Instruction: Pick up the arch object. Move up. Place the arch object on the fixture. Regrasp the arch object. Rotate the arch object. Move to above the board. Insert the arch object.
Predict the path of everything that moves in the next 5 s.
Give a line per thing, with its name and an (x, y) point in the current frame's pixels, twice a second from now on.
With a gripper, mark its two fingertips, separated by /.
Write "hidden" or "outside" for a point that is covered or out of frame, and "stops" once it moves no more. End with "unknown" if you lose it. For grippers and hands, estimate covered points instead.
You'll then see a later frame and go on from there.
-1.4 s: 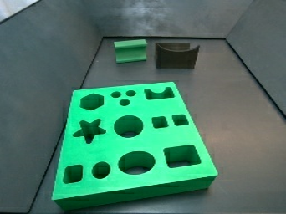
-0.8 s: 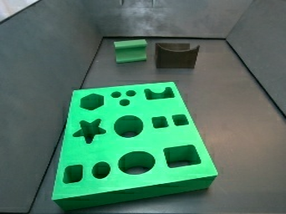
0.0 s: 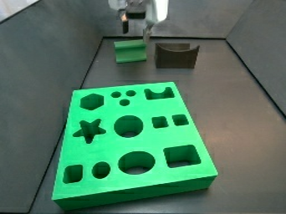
green arch block: (130, 51) (130, 51) (130, 51) (131, 51) (131, 50) (129, 46) (129, 33) (128, 17) (128, 3) (137, 1) (154, 2)
gripper: (146, 41)/(128, 34) (141, 58)/(130, 48) (146, 63)/(139, 52) (144, 60)/(141, 55) (145, 59)/(141, 54) (145, 57)/(141, 52) (145, 44)/(141, 39) (146, 28)/(142, 24) (146, 6)/(141, 3) (159, 1)/outside (173, 1)/outside

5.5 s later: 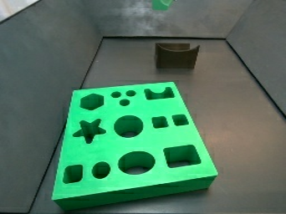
green arch block: (162, 2) (170, 1) (177, 1) (179, 5) (178, 19) (178, 35) (177, 39) stops
gripper: (175, 0)/(161, 0) (178, 2)/(165, 3) (186, 3)/(173, 3) (184, 12)/(171, 12) (182, 37)/(170, 37) (181, 55)/(170, 55) (188, 57)/(164, 57) (193, 39)/(166, 39) (196, 24)/(168, 24) (204, 5)/(171, 3) (205, 2)/outside

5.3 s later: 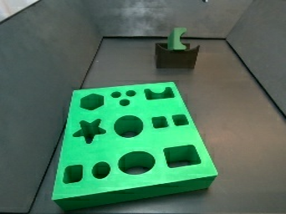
green arch block: (177, 39) (177, 39) (177, 39) (177, 39) (177, 39) (177, 39) (177, 39) (177, 39) (175, 37) (164, 21) hidden
gripper: (204, 2)/outside (202, 0)/outside outside outside (197, 1)/outside (191, 26)/(163, 26) (188, 44)/(163, 44) (189, 47)/(163, 48) (180, 43)/(168, 43) (168, 24)/(156, 24) (154, 1)/(141, 1)

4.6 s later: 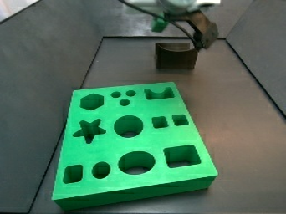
green arch block: (162, 17) hidden hidden (129, 1) (129, 3) (128, 4) (128, 14) (129, 30) (130, 46) (130, 49) (130, 49)
gripper: (165, 19)/(153, 19) outside outside outside outside outside (134, 3)/(120, 3) (134, 27)/(121, 27) (135, 45)/(123, 45) (135, 46)/(123, 46) (143, 37)/(115, 37)

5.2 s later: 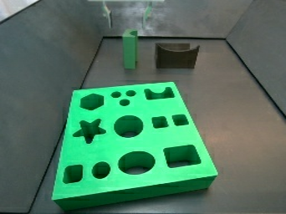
green arch block: (130, 49) (130, 49) (130, 49) (130, 49) (130, 49) (130, 49) (130, 49) (134, 39) (138, 29) (143, 12) (145, 2)
gripper: (143, 27)/(114, 27) (142, 25)/(114, 22) (139, 27)/(117, 21) (136, 28)/(121, 20) (131, 29)/(125, 19) (127, 29)/(128, 19) (127, 46)/(128, 35) (130, 48)/(131, 42) (135, 29)/(136, 25) (140, 4)/(140, 1) outside

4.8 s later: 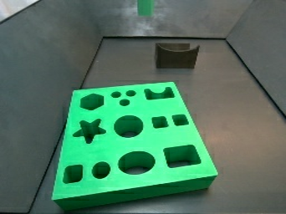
green arch block: (145, 2) hidden hidden hidden hidden hidden (152, 3) (171, 15) (171, 35) (168, 49) (163, 61)
gripper: outside outside outside outside outside outside outside (187, 6)/(165, 7) (186, 32)/(166, 35) (174, 59)/(156, 61) (168, 71)/(150, 74)

